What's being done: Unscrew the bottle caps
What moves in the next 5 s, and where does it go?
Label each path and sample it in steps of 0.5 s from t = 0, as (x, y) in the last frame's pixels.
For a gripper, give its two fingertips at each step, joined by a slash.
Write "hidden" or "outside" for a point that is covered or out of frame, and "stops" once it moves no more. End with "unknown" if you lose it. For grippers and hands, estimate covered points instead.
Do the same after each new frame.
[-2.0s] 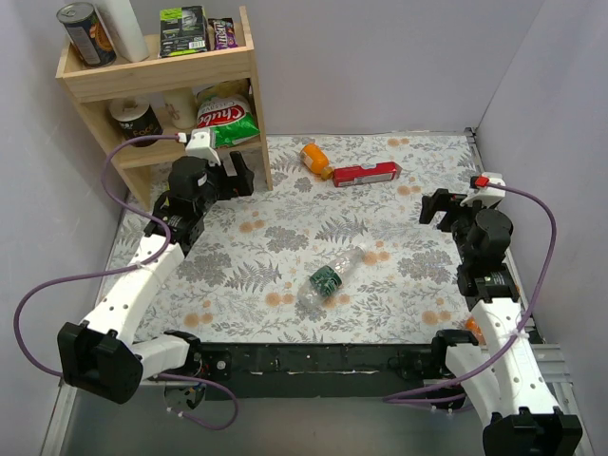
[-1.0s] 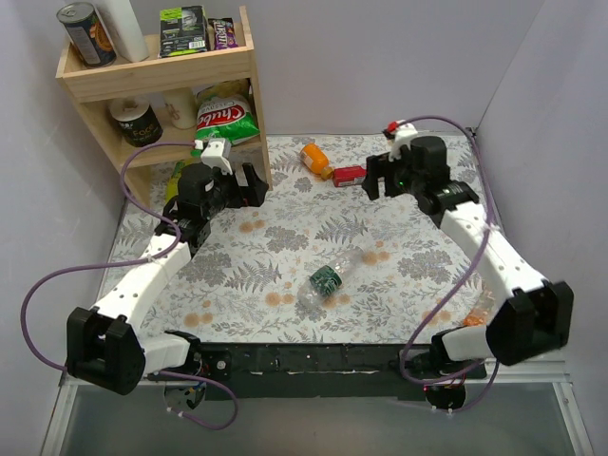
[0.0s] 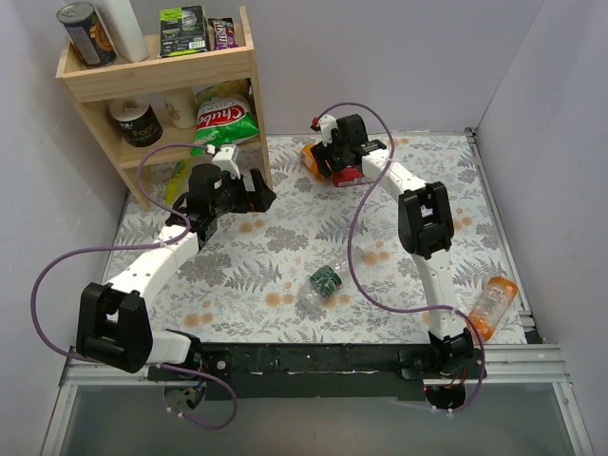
small orange juice bottle: (316, 161) (316, 161) (318, 168) (341, 199) (349, 272) (341, 302) (340, 303) (334, 284) (323, 249) (316, 239) (316, 239)
orange bottle cap: (327, 173) hidden hidden hidden (371, 289) (365, 313) (363, 309) (355, 279) (337, 234) (328, 223) (326, 224)
robot's left gripper: (246, 194)/(275, 194) (250, 196)/(277, 196) (255, 197)/(281, 199) (289, 207)/(307, 225) (330, 263)/(331, 297) (344, 288)/(341, 326) (341, 303)/(339, 325) (340, 284)/(345, 306) (318, 248)/(333, 263) (314, 241)/(330, 255) (314, 241)/(330, 254)
robot's right gripper: (320, 172)/(333, 161) (320, 177)/(332, 168) (321, 177)/(328, 171) (345, 211)/(354, 207) (360, 284)/(367, 281) (355, 313)/(361, 311) (351, 309)/(356, 308) (346, 278)/(357, 274) (339, 223)/(352, 222) (329, 206)/(341, 208) (319, 216)/(327, 217)

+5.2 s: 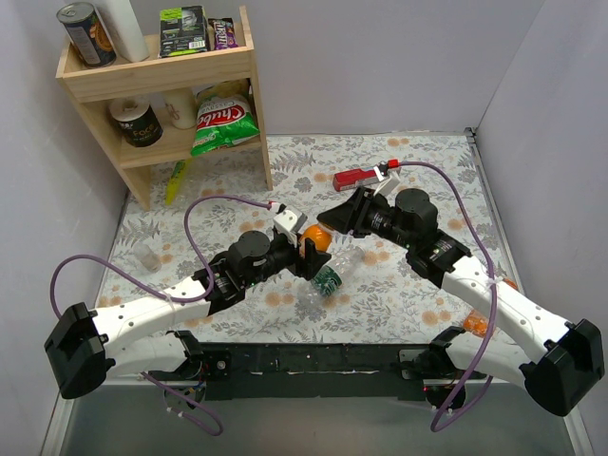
small orange juice bottle: (315, 239) (313, 240) (311, 242) (312, 244) (304, 228) (298, 220) (296, 219) (294, 218) (295, 219) (299, 232) (297, 260)
orange bottle cap: (326, 224) (324, 224) (322, 223) (324, 225) (315, 209) (306, 200) (303, 201) (302, 200) (302, 200) (307, 211) (306, 236)
robot's left gripper: (313, 241)/(330, 254) (317, 238)/(329, 253) (323, 248)/(323, 265) (324, 256)/(321, 273) (309, 230)/(321, 244) (298, 223)/(312, 235) (297, 222)/(312, 234) (294, 222)/(309, 234) (293, 221)/(308, 233) (311, 235)/(317, 251) (310, 272)/(309, 287)
robot's right gripper: (319, 216)/(327, 217) (319, 214)/(326, 212) (316, 226)/(318, 215) (316, 235)/(316, 222) (319, 202)/(338, 189) (307, 202)/(326, 200) (300, 199)/(316, 199) (298, 198)/(311, 198) (300, 198)/(304, 198) (306, 210)/(310, 204) (308, 246)/(308, 237)

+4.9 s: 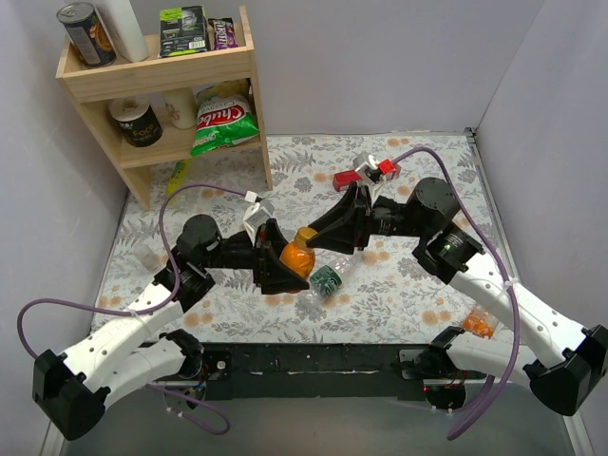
small orange juice bottle: (296, 259) (298, 260) (292, 253) (289, 252) (290, 254) (290, 260) (289, 271) (289, 281) (290, 276) (288, 257) (295, 261)
orange bottle cap: (306, 236) (307, 236) (298, 231) (293, 231) (293, 234) (294, 239) (295, 247) (295, 255) (296, 251) (291, 234) (299, 239)
robot's left gripper: (310, 265)/(310, 282) (311, 273)/(311, 287) (299, 259)/(308, 267) (290, 263)/(302, 271) (290, 266)/(302, 274) (290, 266)/(303, 274) (291, 272)/(303, 280) (299, 291)/(302, 301) (299, 289)/(303, 299) (287, 263)/(301, 272) (291, 265)/(307, 275)
robot's right gripper: (307, 240)/(307, 230) (309, 246)/(309, 237) (308, 244)/(318, 236) (300, 232)/(316, 233) (290, 230)/(307, 231) (286, 231)/(297, 232) (288, 238)/(294, 238) (293, 255)/(293, 250) (296, 259)/(297, 249) (298, 231)/(313, 225) (292, 227)/(310, 226)

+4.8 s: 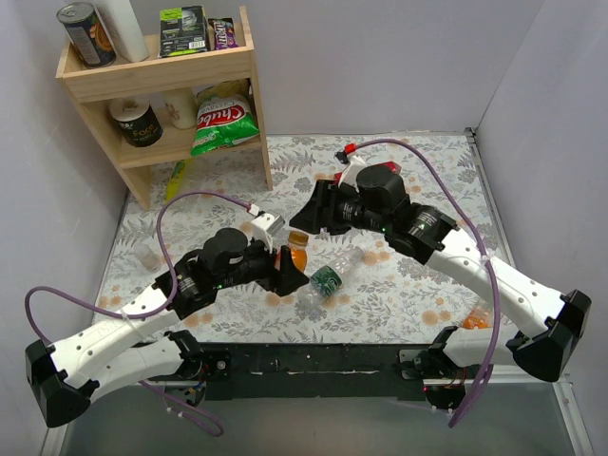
small orange juice bottle: (295, 259) (297, 263) (299, 266) (302, 273) (300, 271) (298, 269) (295, 267) (294, 270) (296, 283) (297, 285) (295, 277)
orange bottle cap: (298, 238) (299, 241) (300, 243) (306, 249) (304, 248) (301, 246) (297, 246) (296, 249) (302, 258) (308, 265) hidden
robot's left gripper: (292, 267)/(308, 277) (292, 266)/(308, 275) (292, 267)/(308, 276) (308, 282)/(317, 293) (308, 287)/(315, 298) (298, 278)/(311, 288) (293, 277)/(307, 287) (292, 278)/(306, 288) (304, 288)/(312, 301) (306, 299)/(311, 312) (293, 286)/(306, 296)
robot's right gripper: (290, 222)/(308, 221) (288, 232)/(306, 232) (290, 234)/(300, 234) (303, 248)/(306, 242) (306, 258)/(307, 247) (304, 228)/(317, 225) (291, 238)/(308, 238) (287, 243)/(293, 243) (293, 256)/(296, 250) (299, 271)/(301, 259) (287, 245)/(305, 242)

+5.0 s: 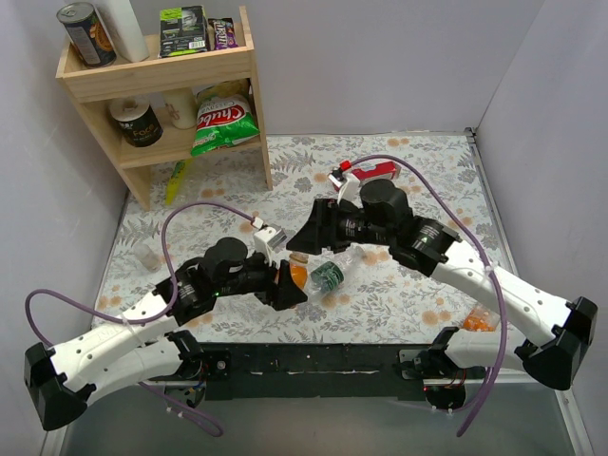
small orange juice bottle: (295, 277) (287, 273) (284, 272) (293, 260) (302, 246) (288, 248) (254, 264) (248, 264) stops
robot's left gripper: (293, 286)/(306, 296) (279, 280)/(296, 288) (287, 281)/(301, 290) (289, 284)/(302, 294) (276, 270)/(301, 281) (214, 225)/(244, 212) (191, 216)/(223, 200) (192, 221)/(225, 205) (193, 221)/(227, 206) (194, 221)/(227, 206) (193, 196)/(227, 182)
robot's right gripper: (287, 245)/(305, 243) (307, 253)/(330, 254) (293, 252)/(314, 250) (280, 258)/(291, 257) (300, 241)/(310, 240) (283, 228)/(295, 222) (248, 253)/(258, 245) (232, 251)/(242, 243) (230, 255)/(240, 247) (228, 261)/(245, 246) (225, 250)/(248, 233)

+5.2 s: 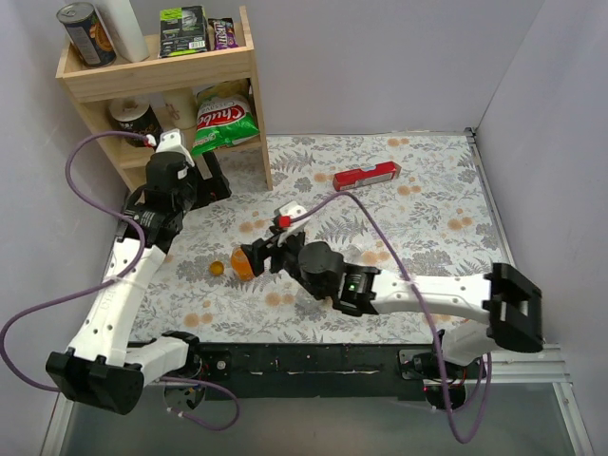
clear bottle with white cap: hidden (191, 184) (191, 184) (191, 184) (191, 184) (191, 184) (191, 184) (191, 184) (194, 183) (202, 179) (228, 197)
robot's left gripper: (191, 192)/(226, 181) (175, 200)/(207, 193) (177, 196)/(207, 194) (173, 187)/(202, 185) (173, 186)/(197, 183) (173, 188)/(197, 186) (171, 199)/(197, 197) (174, 203)/(198, 201) (180, 209)/(198, 209) (188, 209)/(207, 208) (228, 234)/(246, 237)
robot's right gripper: (242, 244)/(268, 227) (312, 240)/(338, 230) (322, 243)/(348, 233) (320, 246)/(346, 236) (323, 245)/(350, 235) (326, 244)/(352, 234) (327, 242)/(353, 233) (331, 242)/(358, 232) (329, 241)/(356, 232) (320, 235)/(347, 224) (310, 212)/(334, 207)

